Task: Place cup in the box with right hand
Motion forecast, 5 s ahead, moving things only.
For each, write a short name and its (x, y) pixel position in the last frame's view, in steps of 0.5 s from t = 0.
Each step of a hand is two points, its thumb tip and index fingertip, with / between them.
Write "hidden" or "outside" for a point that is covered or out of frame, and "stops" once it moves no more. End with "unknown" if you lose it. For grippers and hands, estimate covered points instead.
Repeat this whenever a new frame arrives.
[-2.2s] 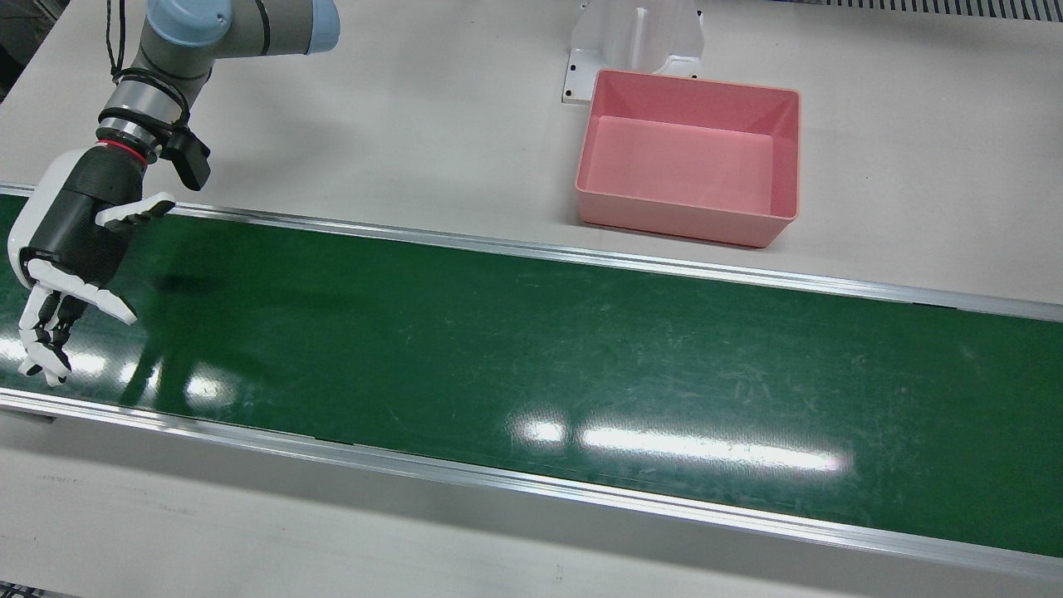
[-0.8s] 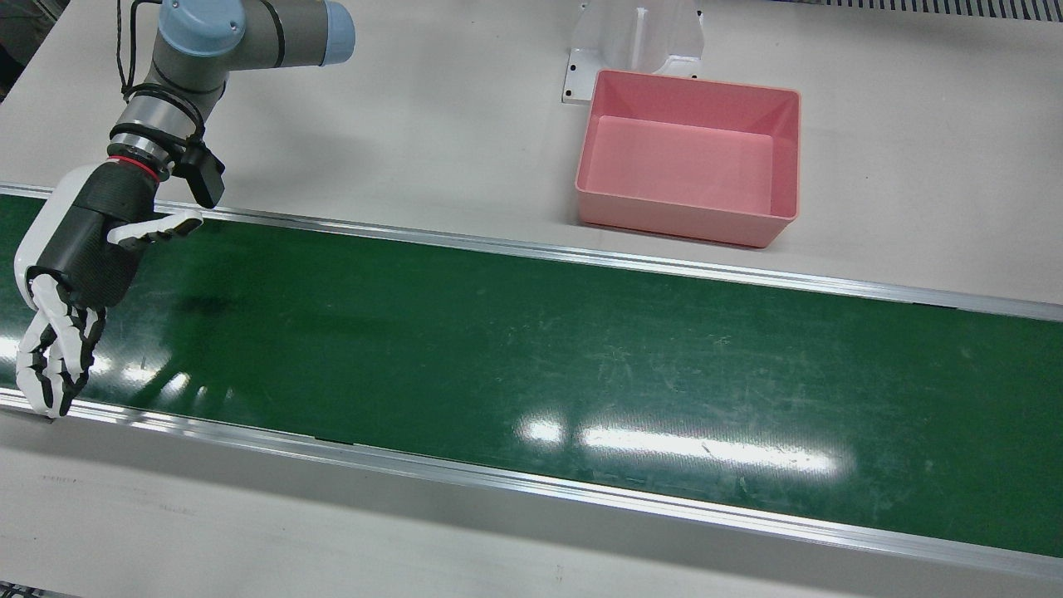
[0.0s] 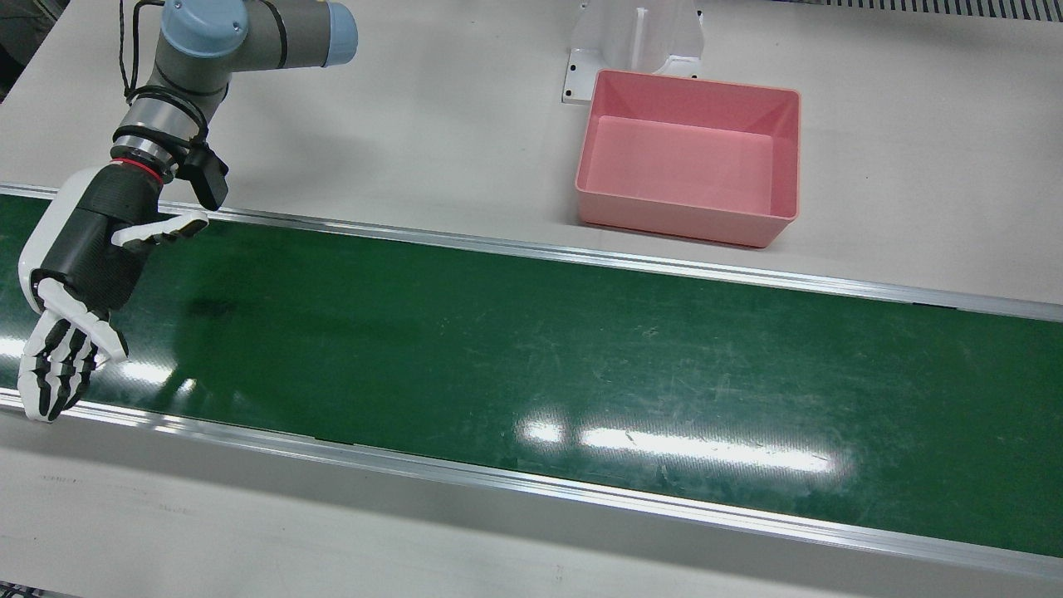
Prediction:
blue plastic cup: hidden hidden hidden hidden hidden (1029, 446) (972, 437) (916, 429) (857, 420) (798, 411) (739, 402)
white and black robot hand: (208, 221)/(125, 357) (246, 244)/(183, 389) (305, 278)/(254, 402) (368, 313)/(326, 412) (378, 301)/(310, 415) (375, 287)/(285, 416) (295, 269)/(220, 394) (214, 251)/(154, 371) (207, 251)/(150, 375) (217, 256)/(161, 385) (227, 261)/(172, 395)

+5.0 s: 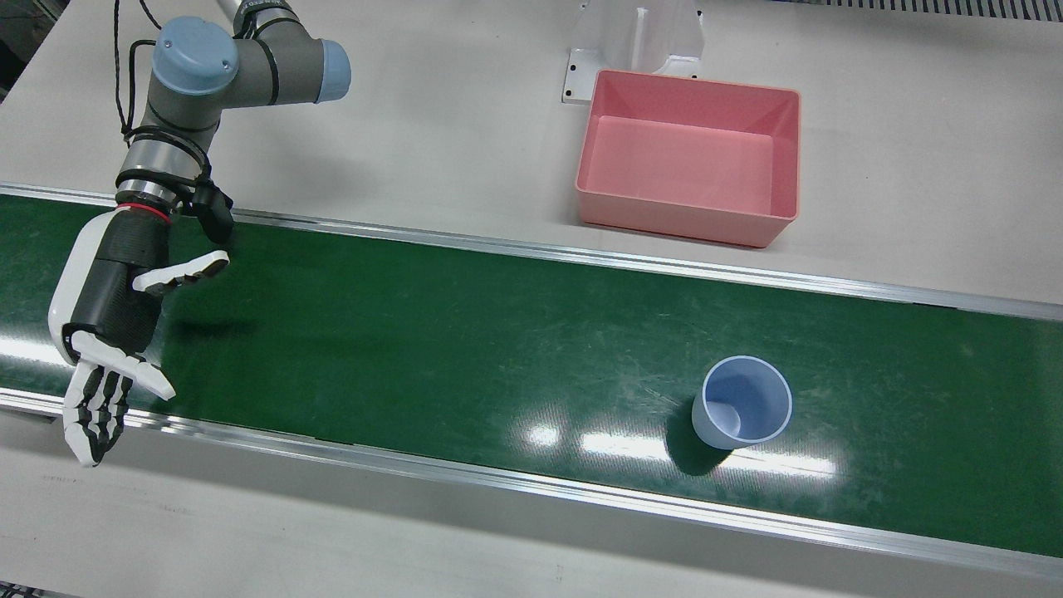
blue plastic cup: (741, 402) (683, 393) (625, 385) (569, 377) (513, 369) (457, 361) (404, 354) (355, 347) (306, 341) (258, 336) (221, 332)
white and black robot hand: (226, 261)/(171, 395) (249, 263)/(200, 395) (272, 266)/(228, 394) (281, 271)/(237, 396) (289, 277)/(245, 398) (296, 280)/(252, 399) (301, 282)/(258, 399) (306, 284)/(263, 399) (312, 283)/(270, 399) (290, 276)/(239, 394) (264, 282)/(199, 385)

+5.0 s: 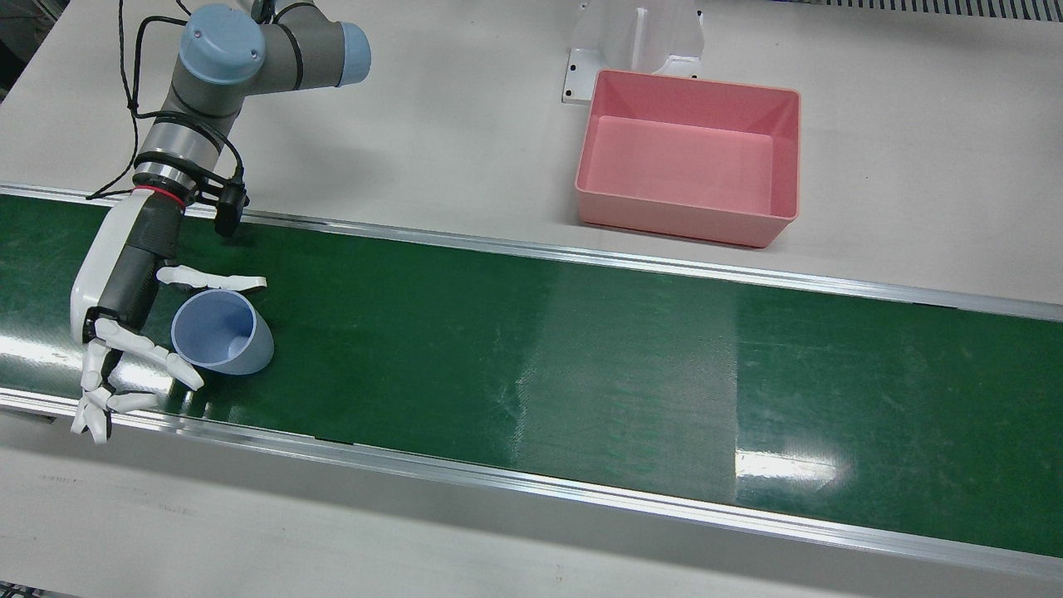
blue plastic cup: (221, 332) (208, 316) (328, 227) (457, 154) (580, 95) (627, 89) (624, 119) (620, 149) (621, 157) stops
white and black robot hand: (264, 282)/(199, 385) (257, 268)/(184, 368) (363, 171)/(312, 276) (478, 99)/(456, 195) (588, 46)/(594, 126) (621, 27)/(641, 103) (602, 32)/(628, 111) (583, 36)/(614, 120) (374, 76)/(374, 168) (121, 124)/(81, 225) outside

